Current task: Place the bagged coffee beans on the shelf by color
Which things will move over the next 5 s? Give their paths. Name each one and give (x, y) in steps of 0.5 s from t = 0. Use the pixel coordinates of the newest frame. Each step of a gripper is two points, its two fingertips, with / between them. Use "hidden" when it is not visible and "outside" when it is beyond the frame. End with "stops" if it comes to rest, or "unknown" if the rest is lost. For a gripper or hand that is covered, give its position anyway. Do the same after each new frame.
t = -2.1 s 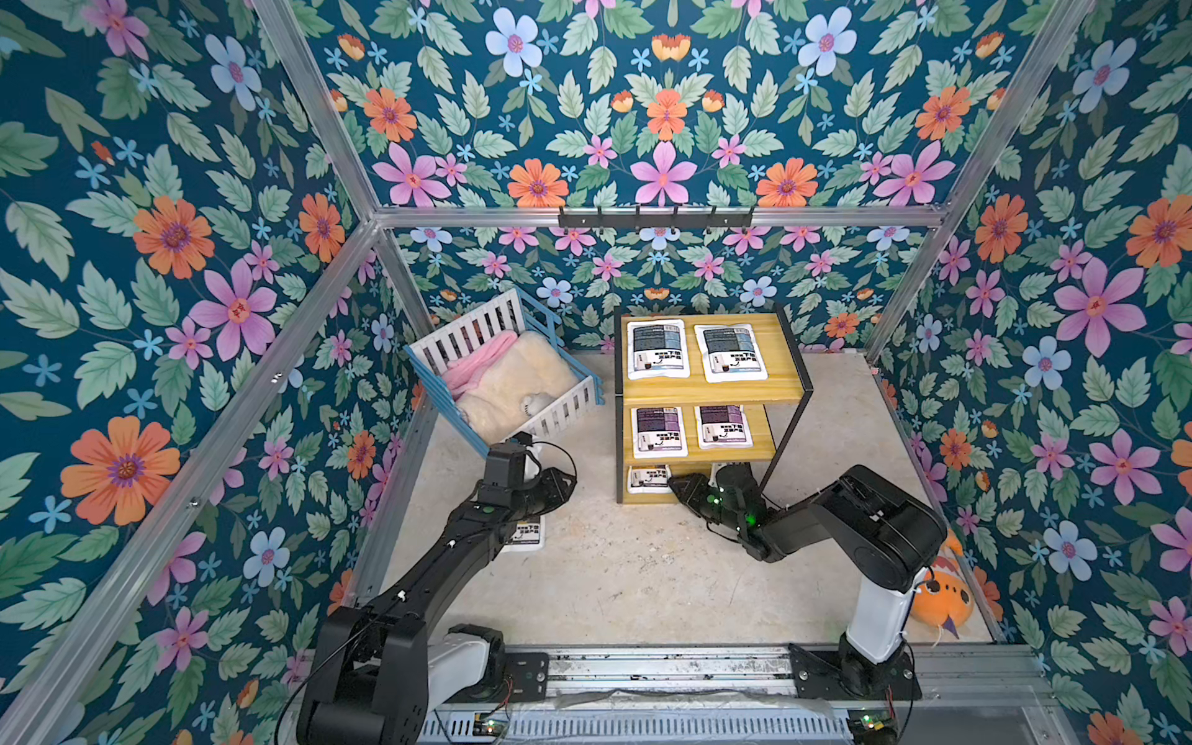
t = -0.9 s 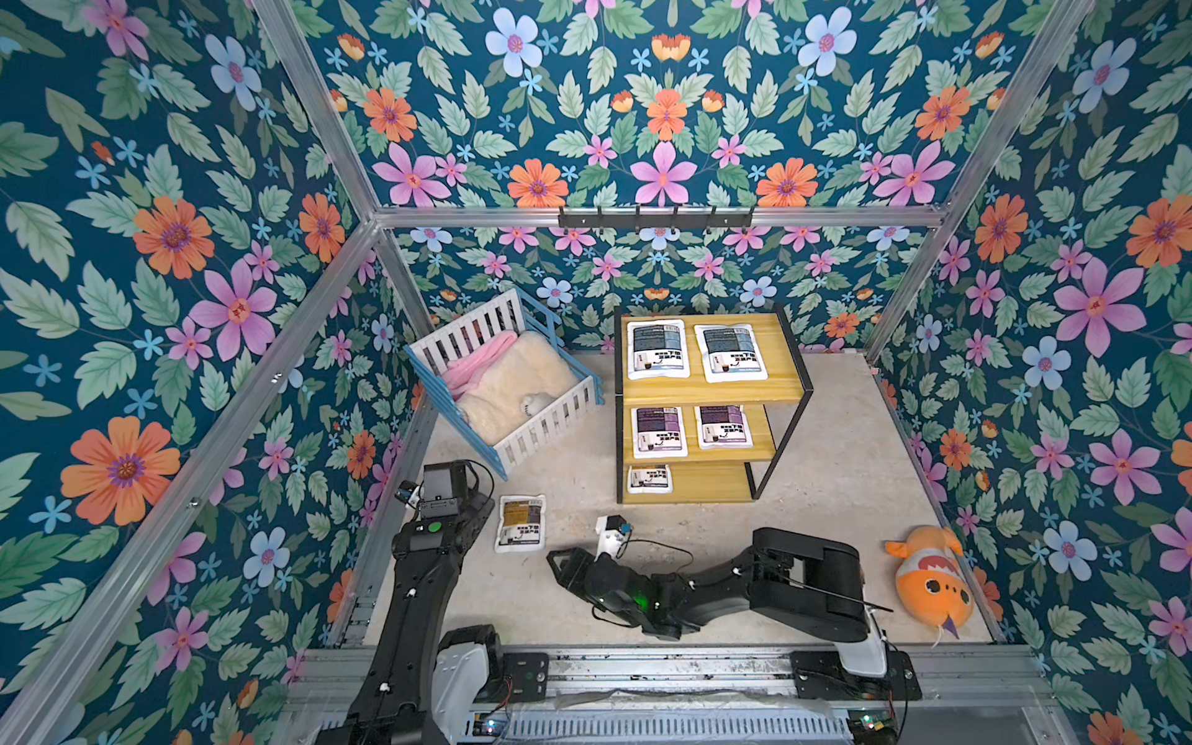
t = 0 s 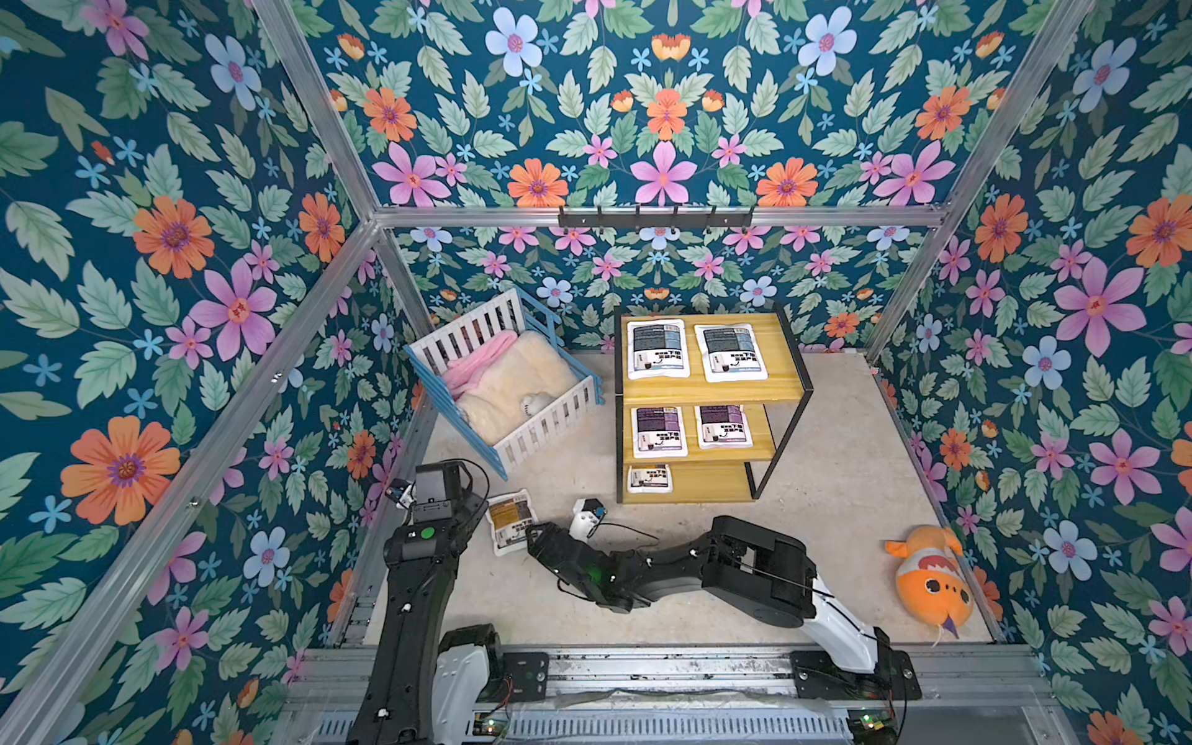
yellow-labeled coffee bag: (510, 521) (517, 522) (550, 523) (649, 556) (705, 552) (706, 551) (706, 553) (708, 553) (712, 551) (715, 535) (719, 508)
robot's left gripper: (458, 522)/(471, 502) (461, 530)/(474, 510) (458, 525)/(471, 505) (495, 534)/(504, 521) (613, 569)/(623, 562) (659, 554)/(666, 547) (674, 559)/(681, 554) (687, 569)/(693, 564) (699, 568)/(703, 564) (690, 561)/(701, 551) (628, 520)/(641, 511)
robot's right gripper: (530, 527)/(545, 539) (533, 524)/(547, 535) (558, 529)/(559, 530) (680, 569)/(681, 570) (738, 567)/(741, 571) (725, 558)/(728, 586) (712, 557)/(718, 590) (721, 563)/(725, 581) (724, 567)/(725, 572) (724, 553)/(724, 554) (746, 502)/(746, 503)

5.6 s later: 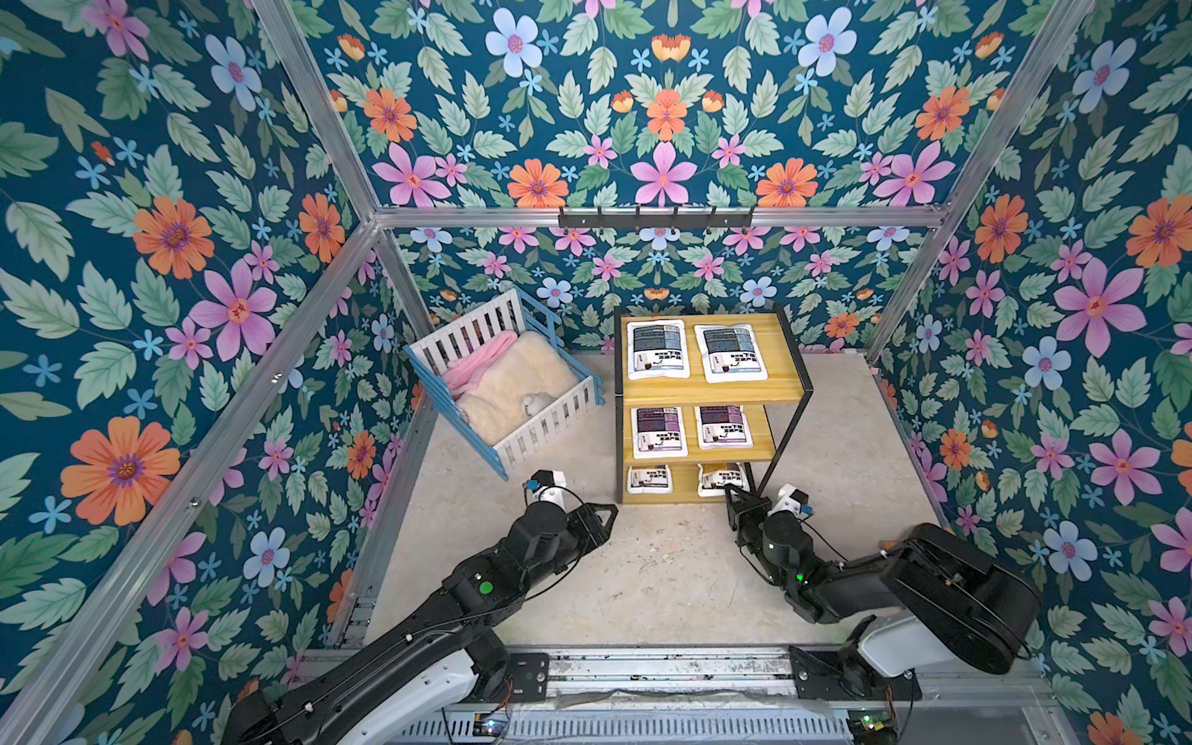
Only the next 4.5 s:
robot's left gripper: (601, 519)/(616, 509) (591, 522)/(606, 513) (589, 522)/(604, 513) (588, 524)/(604, 514) (584, 524)/(601, 514) (531, 493)/(575, 481) (462, 480)/(511, 466) (461, 486)/(507, 477) (473, 445)/(518, 441) (471, 450)/(516, 445)
robot's right gripper: (729, 486)/(729, 487) (722, 472)/(722, 473) (719, 474)/(721, 486) (718, 458)/(722, 491) (733, 487)/(745, 524) (833, 463)/(865, 502) (835, 467)/(880, 487) (831, 461)/(875, 474) (825, 446)/(869, 458) (820, 447)/(865, 459)

